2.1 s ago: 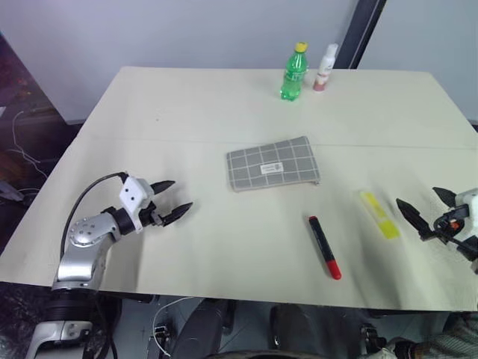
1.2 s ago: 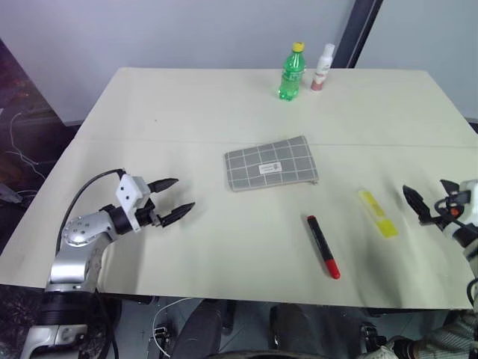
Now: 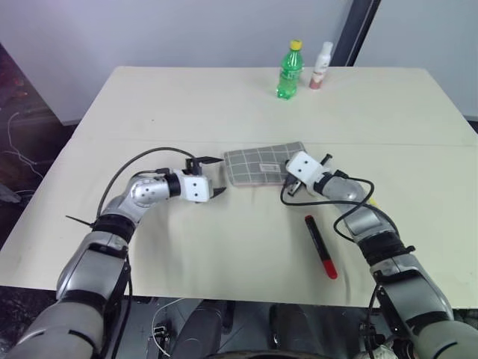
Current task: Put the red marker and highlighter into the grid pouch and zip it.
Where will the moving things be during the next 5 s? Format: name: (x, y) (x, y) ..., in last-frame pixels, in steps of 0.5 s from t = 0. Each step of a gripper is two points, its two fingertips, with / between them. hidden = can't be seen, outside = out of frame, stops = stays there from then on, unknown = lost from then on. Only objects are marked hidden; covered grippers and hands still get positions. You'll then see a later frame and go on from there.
grey grid pouch: (268, 165) (271, 163) (270, 165) (269, 165) (271, 155) (268, 156) (269, 161) (270, 165) stops
yellow highlighter: (378, 214) (378, 214) hidden hidden (378, 214) (378, 214) (378, 214) (378, 214) (377, 213) (375, 212) (363, 204)
left gripper: (223, 159)/(226, 188) (241, 164)/(239, 180) (243, 171)/(240, 179) (238, 171)/(235, 179) (237, 160)/(234, 169) (235, 159)/(232, 168) (238, 165)/(235, 174) (240, 172)/(239, 180) (240, 174)/(238, 182) (240, 174)/(238, 181) (238, 167)/(237, 175)
right gripper: (282, 174)/(288, 159) (284, 177)/(289, 164) (293, 184)/(307, 172) (300, 189)/(328, 178) (288, 174)/(314, 167) (295, 171)/(300, 169) (292, 181)/(305, 171) (289, 191)/(310, 172) (324, 200)/(353, 186) (370, 222)/(400, 216) (360, 215)/(373, 209)

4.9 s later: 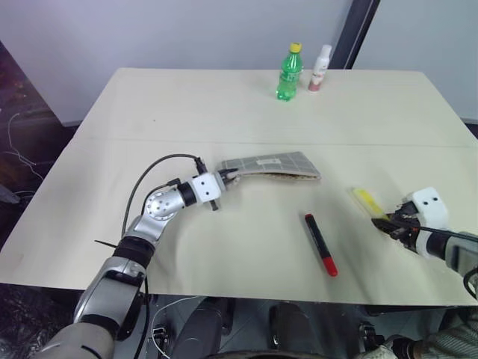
grey grid pouch: (272, 166) (270, 162) (278, 167) (285, 175) (286, 176) (285, 176) (286, 176) (291, 177) (292, 179) (293, 181) (295, 182)
yellow highlighter: (374, 209) (317, 185) (307, 190) (297, 190) hidden hidden hidden hidden hidden hidden hidden
red and black marker: (322, 246) (322, 246) (322, 246) (322, 246) (322, 246) (322, 246) (319, 238) (314, 207) (310, 200) (306, 193) (298, 188)
left gripper: (238, 169)/(237, 177) (238, 160)/(236, 168) (245, 165)/(243, 173) (256, 175)/(253, 182) (256, 176)/(252, 183) (252, 174)/(250, 182) (252, 173)/(249, 180) (255, 169)/(252, 177) (258, 173)/(255, 180) (260, 176)/(257, 183) (264, 180)/(260, 186)
right gripper: (371, 219)/(384, 215) (317, 197)/(329, 187) (306, 199)/(318, 189) (290, 196)/(300, 186) (291, 212)/(304, 199) (301, 244)/(322, 227) (313, 249)/(330, 236) (314, 215)/(321, 206) (309, 204)/(316, 197) (304, 194)/(311, 188) (293, 200)/(301, 191)

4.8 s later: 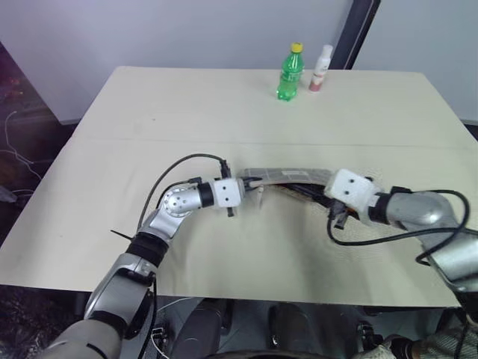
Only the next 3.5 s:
grey grid pouch: (294, 182) (297, 183) (300, 185) (305, 185) (305, 185) (301, 181) (301, 186) (301, 191)
left gripper: (263, 179)/(259, 185) (265, 181)/(261, 188) (266, 183)/(263, 190) (269, 181)/(266, 189) (270, 178)/(266, 187) (264, 178)/(260, 186) (237, 170)/(243, 190) (201, 165)/(219, 191)
right gripper: (295, 189)/(301, 184) (290, 216)/(301, 201) (285, 242)/(300, 218) (256, 210)/(275, 199) (255, 194)/(263, 190) (313, 198)/(318, 195) (344, 227)/(355, 213) (360, 244)/(379, 218)

